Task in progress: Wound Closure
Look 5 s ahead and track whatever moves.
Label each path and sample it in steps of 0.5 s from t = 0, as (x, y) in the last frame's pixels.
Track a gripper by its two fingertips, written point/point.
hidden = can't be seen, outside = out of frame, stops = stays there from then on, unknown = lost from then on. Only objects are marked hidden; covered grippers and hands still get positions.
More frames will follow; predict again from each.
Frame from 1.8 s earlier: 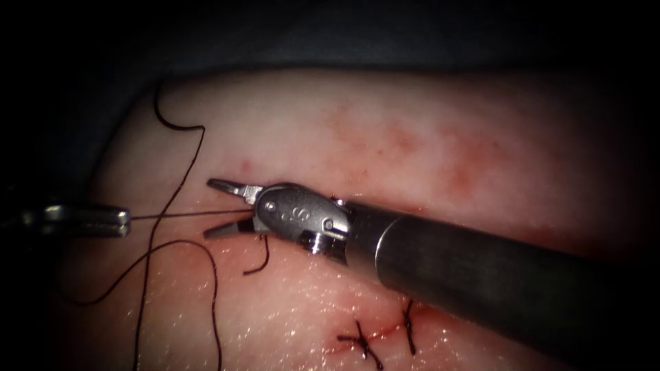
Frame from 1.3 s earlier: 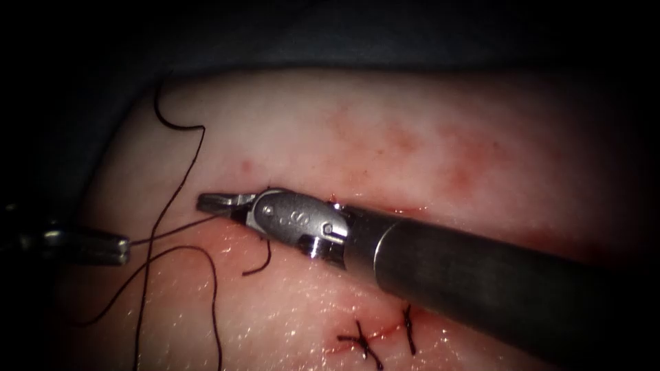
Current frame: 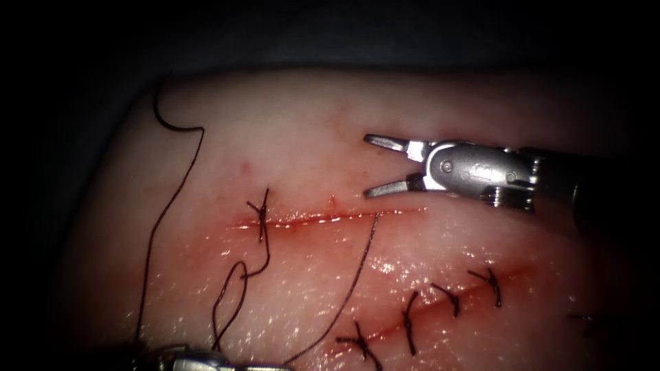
long black suture thread: (222, 289) (194, 299) (196, 296) (198, 289) stops
left gripper: (290, 369)/(287, 370) outside (201, 251)/(198, 290) (194, 188)/(168, 276) outside (208, 127)/(223, 171) (240, 158)/(256, 203) (276, 218)/(287, 262) (260, 250)/(270, 293) (248, 264)/(256, 299) (244, 255)/(250, 282)
right gripper: (365, 138)/(364, 194) (394, 109)/(393, 166) (379, 114)/(377, 170) (373, 120)/(372, 175) (371, 123)/(369, 177) (363, 129)/(361, 183) (359, 132)/(357, 186) (358, 133)/(355, 187) (355, 134)/(353, 188) (352, 134)/(349, 188) (343, 145)/(340, 199)

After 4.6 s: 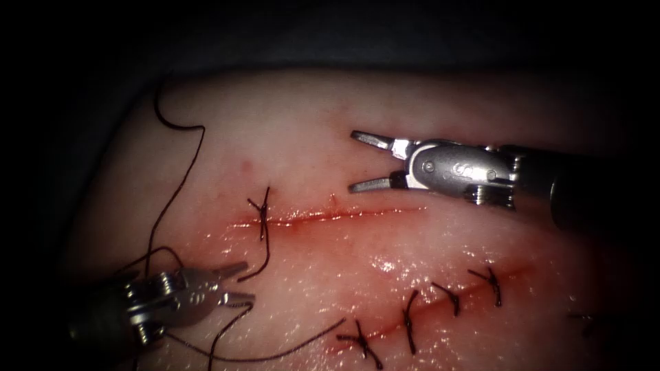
short black thread piece: (261, 267) (254, 254) (247, 242) (241, 232) (239, 233) (239, 235) (241, 237) (229, 237) (185, 211) (135, 178) (126, 181)
left gripper: (246, 266)/(254, 300) (244, 253)/(249, 277) (241, 239)/(245, 254) (238, 230)/(240, 237) (234, 234)/(236, 241) (234, 237)/(236, 244) (237, 239)/(239, 247) (225, 237)/(228, 246) (177, 211)/(181, 219) (121, 178)/(127, 190) (104, 179)/(117, 211)
right gripper: (352, 134)/(349, 189) (341, 148)/(338, 202) (330, 162)/(328, 216) (311, 175)/(310, 229) (262, 187)/(262, 240) (223, 193)/(224, 246) (208, 193)/(212, 247) (209, 209)/(211, 251) (258, 214)/(257, 256) (322, 206)/(320, 261) (330, 206)/(329, 262)

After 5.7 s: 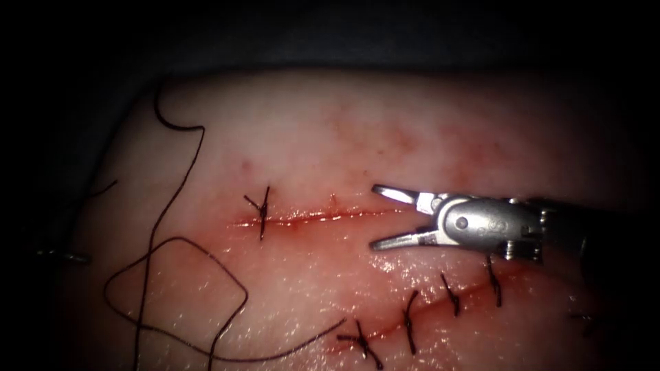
curved suture needle: (167, 120) (167, 120) (167, 120) (167, 120) (167, 120) (167, 120) (167, 120) (167, 120) (168, 120) (169, 120) (188, 113)
short black thread piece: (98, 193) (103, 167) (106, 178) (109, 190) (111, 199) stops
left gripper: (78, 204)/(90, 260) (90, 160)/(101, 202) (75, 180)/(86, 223) (61, 200)/(71, 243) (52, 206)/(61, 250) (74, 154)/(84, 199) (142, 97)/(152, 144) (152, 90)/(148, 131) (160, 97)/(152, 127) (166, 114)/(161, 129) (190, 116)/(187, 124)
right gripper: (373, 189)/(371, 246) (381, 150)/(375, 210) (378, 160)/(373, 220) (375, 170)/(370, 229) (373, 177)/(368, 237) (371, 176)/(366, 237) (372, 177)/(367, 237) (370, 181)/(365, 240) (369, 184)/(364, 242) (368, 185)/(363, 244) (371, 190)/(365, 242)

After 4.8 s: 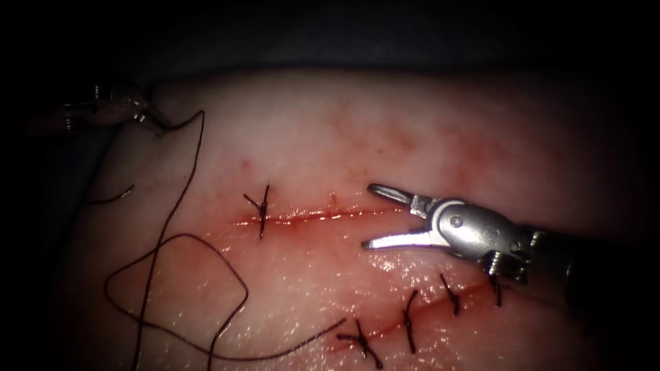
curved suture needle: (170, 120) (215, 103) (280, 105) (359, 121) (323, 141) (304, 148) (297, 159) (306, 165) (315, 172) (324, 178) (321, 181)
long black suture thread: (194, 282) (206, 274) (229, 272) (258, 276) (258, 280) (258, 280) (258, 280) (257, 283) (256, 286) stops
left gripper: (170, 124)/(166, 130) (219, 105)/(218, 114) (286, 108)/(286, 118) (366, 125)/(366, 135) (335, 146)/(338, 157) (318, 151)/(323, 163) (312, 161)/(319, 172) (317, 152)/(315, 190) (321, 144)/(311, 208) (325, 135)/(307, 226) (315, 159)/(303, 211)
right gripper: (368, 187)/(363, 245) (376, 196)/(369, 237) (400, 189)/(388, 230) (434, 170)/(416, 225) (386, 146)/(362, 187) (359, 154)/(335, 184) (352, 141)/(324, 175) (354, 151)/(335, 180) (356, 161)/(347, 185) (359, 171)/(359, 190) (354, 171)/(354, 199)

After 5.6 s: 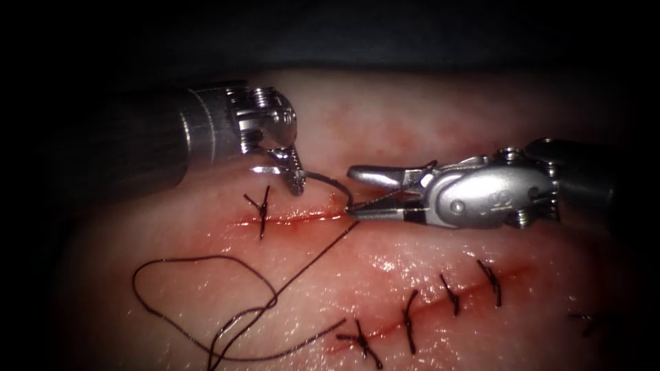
curved suture needle: (317, 183) (317, 196) (310, 198) (302, 197) (297, 187) (295, 182) (302, 194) (312, 198) (324, 197) (322, 191) (318, 188)
long black suture thread: (255, 289) (255, 292) (261, 294) (266, 294) (267, 292) (269, 290) (272, 290) (274, 287) (277, 281) (275, 276) (274, 270)
left gripper: (302, 188)/(297, 194) (306, 185)/(302, 197) (298, 177)/(295, 191) (292, 177)/(288, 191) (291, 170)/(287, 184) (291, 168)/(286, 181) (297, 179)/(292, 195) (296, 169)/(296, 216) (290, 144)/(295, 232) (306, 141)/(311, 221) (326, 160)/(325, 205)
right gripper: (349, 171)/(349, 211) (344, 176)/(323, 243) (346, 166)/(319, 231) (347, 151)/(315, 213) (335, 146)/(297, 204) (320, 147)/(285, 193) (307, 163)/(292, 184) (312, 165)/(299, 186) (316, 159)/(308, 180) (310, 154)/(301, 172) (308, 145)/(296, 183)

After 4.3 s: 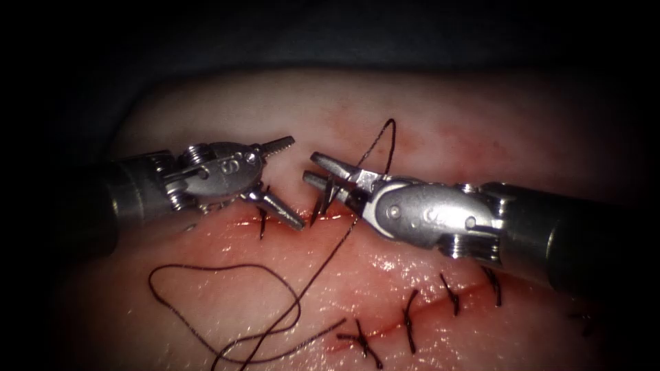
curved suture needle: (325, 194) (318, 188) (318, 190) (305, 186) (296, 182) (297, 179) (290, 181) (296, 183) (319, 163) (335, 148) (326, 152)
long black suture thread: (276, 277) (273, 274) (275, 264) (268, 260) (260, 257) (254, 256) (254, 258) (257, 261) (264, 257) (271, 256) (282, 261)
left gripper: (294, 139)/(302, 227) (324, 143)/(324, 211) (329, 185)/(326, 195) (321, 183)/(318, 193) (314, 179)/(311, 190) (312, 173)/(308, 184) (305, 175)/(300, 186) (300, 174)/(296, 194) (271, 152)/(273, 215) (255, 149)/(264, 242) (291, 222)/(307, 292)
right gripper: (311, 156)/(304, 175) (308, 150)/(297, 168) (308, 137)/(294, 205) (298, 135)/(288, 176) (289, 133)/(280, 159) (289, 131)/(270, 184) (292, 123)/(273, 182) (287, 125)/(272, 181) (306, 117)/(294, 151) (318, 112)/(309, 128) (305, 120)/(297, 136)

